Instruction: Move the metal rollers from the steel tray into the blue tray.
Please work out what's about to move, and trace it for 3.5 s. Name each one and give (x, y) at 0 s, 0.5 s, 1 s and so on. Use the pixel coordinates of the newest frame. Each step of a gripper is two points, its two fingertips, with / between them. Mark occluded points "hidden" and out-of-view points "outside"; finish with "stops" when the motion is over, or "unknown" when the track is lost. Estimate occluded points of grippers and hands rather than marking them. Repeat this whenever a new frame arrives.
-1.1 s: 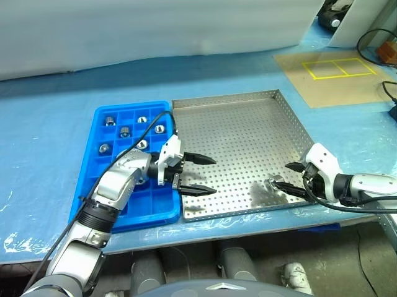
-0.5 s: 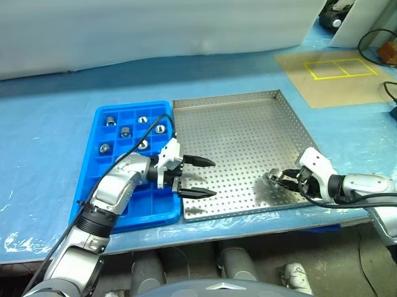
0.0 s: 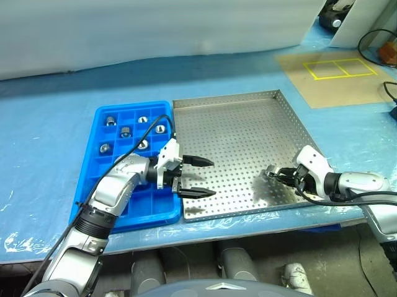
metal roller: (272, 171) (238, 141) (193, 152) (187, 183) (186, 189) (181, 193) (172, 195) (167, 196)
left gripper: (215, 164)/(216, 193) (187, 147)/(192, 173) (163, 162)/(171, 191) (146, 178)/(159, 208) (149, 166)/(160, 196) (165, 147)/(172, 175) (190, 133)/(195, 156) (198, 135)/(202, 158)
right gripper: (277, 170)/(268, 175) (242, 140)/(234, 146) (196, 148)/(192, 158) (189, 177)/(188, 188) (190, 166)/(193, 182) (209, 149)/(210, 167) (246, 130)/(233, 147) (256, 125)/(237, 142)

